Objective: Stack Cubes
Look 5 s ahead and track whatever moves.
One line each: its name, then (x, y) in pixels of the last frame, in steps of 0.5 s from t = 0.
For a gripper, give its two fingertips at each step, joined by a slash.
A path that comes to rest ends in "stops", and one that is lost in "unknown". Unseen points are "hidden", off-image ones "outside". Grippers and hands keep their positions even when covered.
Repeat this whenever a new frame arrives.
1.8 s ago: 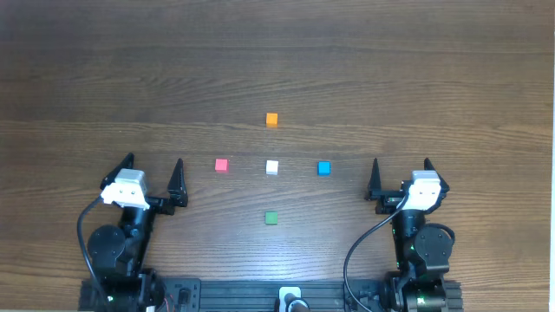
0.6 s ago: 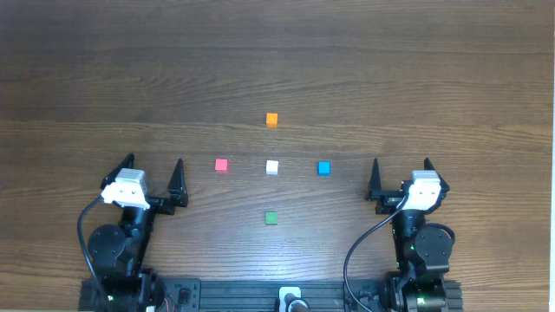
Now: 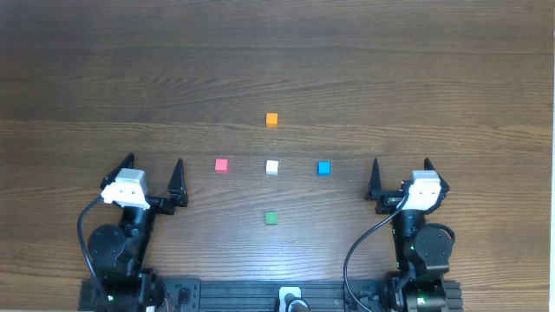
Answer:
robot's left gripper: (136, 155)/(181, 159) (151, 156)/(191, 159) (191, 126)/(229, 126) (209, 153)/(247, 152) (207, 163)/(242, 160) (211, 163)/(241, 162) (218, 164)/(237, 163) (223, 164)/(231, 164) (232, 157)/(241, 156) (270, 150)/(279, 150) (272, 153)/(281, 152)

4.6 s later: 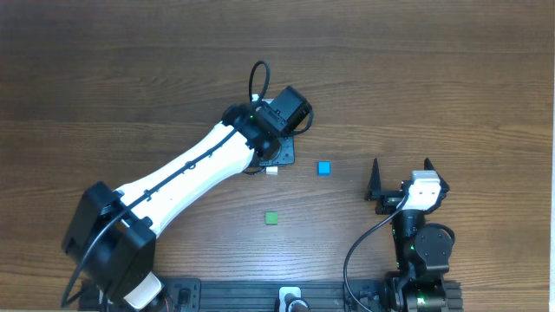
robot's left gripper: (271, 152)/(280, 151) (272, 153)/(281, 152) (271, 158)/(280, 157) (273, 162)/(281, 162) (273, 162)/(281, 162) (272, 162)/(281, 162) (270, 161)/(281, 161) (261, 156)/(292, 155) (257, 103)/(288, 98) (262, 114)/(288, 111) (270, 119)/(292, 118)

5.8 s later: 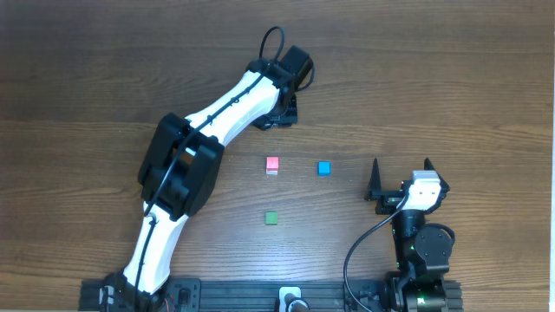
robot's left gripper: (270, 119)/(282, 118) (271, 120)/(279, 119) (281, 119)/(290, 118) (273, 158)/(282, 157) (273, 152)/(282, 151) (273, 157)/(282, 156) (273, 158)/(281, 157) (272, 160)/(281, 159) (268, 161)/(284, 159) (254, 140)/(294, 131) (156, 73)/(198, 45)

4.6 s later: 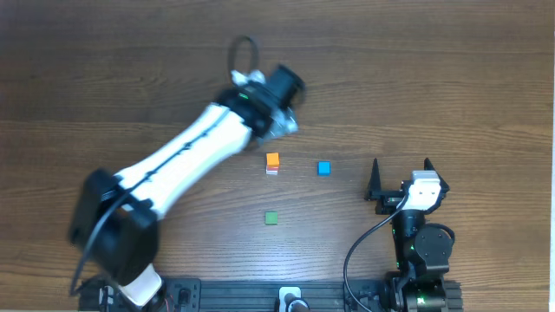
robot's left gripper: (241, 124)/(281, 111) (129, 70)/(172, 40) (90, 117)/(139, 104) (127, 152)/(171, 150) (133, 156)/(176, 156) (126, 157)/(170, 156) stops
robot's right gripper: (377, 161)/(424, 161) (377, 161)/(424, 161) (377, 161)/(424, 161) (377, 161)/(423, 161) (377, 161)/(423, 161) (377, 161)/(423, 161) (377, 161)/(423, 161) (374, 166)/(418, 166) (376, 155)/(421, 162) (315, 175)/(358, 173) (266, 205)/(308, 201)

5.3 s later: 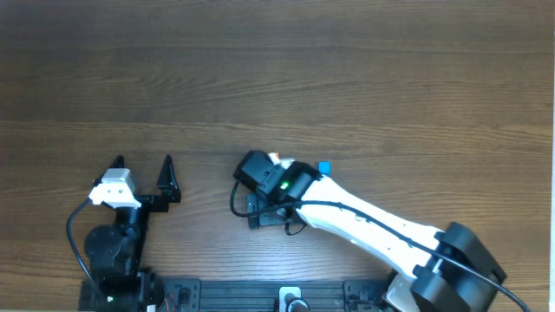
robot's right gripper: (259, 216)/(300, 211) (256, 222)/(297, 219) (253, 221)/(293, 218) (254, 220)/(292, 217) (262, 221)/(286, 220) (266, 220)/(281, 220) (267, 220)/(277, 219) (274, 220)/(282, 220) (270, 168)/(278, 168) (274, 156)/(281, 155) (270, 156)/(278, 155)

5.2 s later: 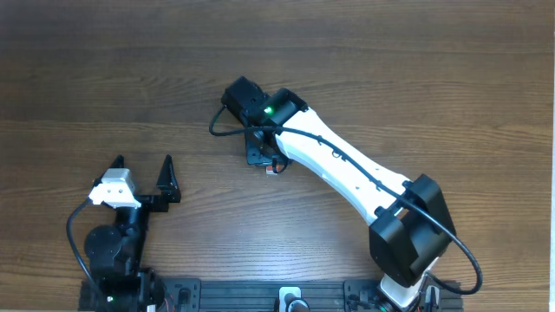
robot's right gripper: (269, 156)/(277, 156) (268, 156)/(276, 156) (267, 158)/(274, 157) (268, 157)/(275, 156) (268, 157)/(275, 156) (269, 159)/(277, 158) (262, 159)/(284, 157) (261, 152)/(304, 148) (309, 145)/(353, 148) (310, 166)/(349, 166) (307, 169)/(344, 169)

